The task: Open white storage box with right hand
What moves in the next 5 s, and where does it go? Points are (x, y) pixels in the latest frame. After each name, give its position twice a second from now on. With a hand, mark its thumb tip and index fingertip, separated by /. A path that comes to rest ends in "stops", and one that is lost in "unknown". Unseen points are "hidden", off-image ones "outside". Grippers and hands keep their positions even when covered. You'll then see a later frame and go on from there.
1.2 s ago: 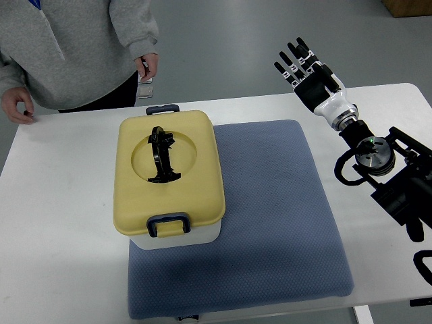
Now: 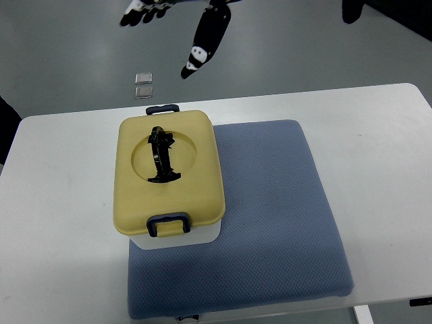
yellow lid with black handle: (169, 171) (169, 171) (169, 171) (169, 171) (169, 171) (170, 174) (163, 174) (178, 106) (290, 35) (351, 75) (339, 118)
white and black robot hand: (184, 76)/(123, 24) (147, 136)/(69, 95) (164, 147)/(94, 115) (185, 152)/(123, 128) (184, 159)/(125, 138) (180, 161)/(141, 151) (165, 145)/(147, 148) (153, 126)/(135, 130) outside (342, 53)/(326, 53) (338, 99)/(323, 99)

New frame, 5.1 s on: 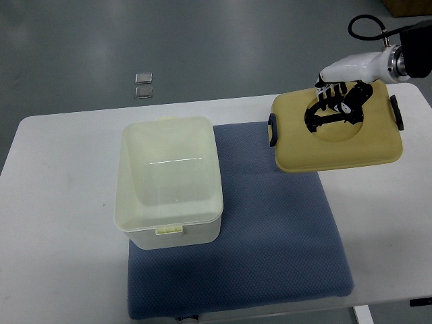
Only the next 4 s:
yellow lid with black handle: (336, 126) (334, 141) (312, 160) (302, 168) (291, 180) (281, 191) stops
white and black robot hand: (337, 108)/(323, 108) (335, 120)/(322, 121) (326, 135)/(313, 135) (308, 145)/(292, 145) (295, 160)/(268, 152) (281, 175)/(244, 158) (276, 121)/(249, 79) (320, 55)/(305, 18) (347, 52)/(336, 26)

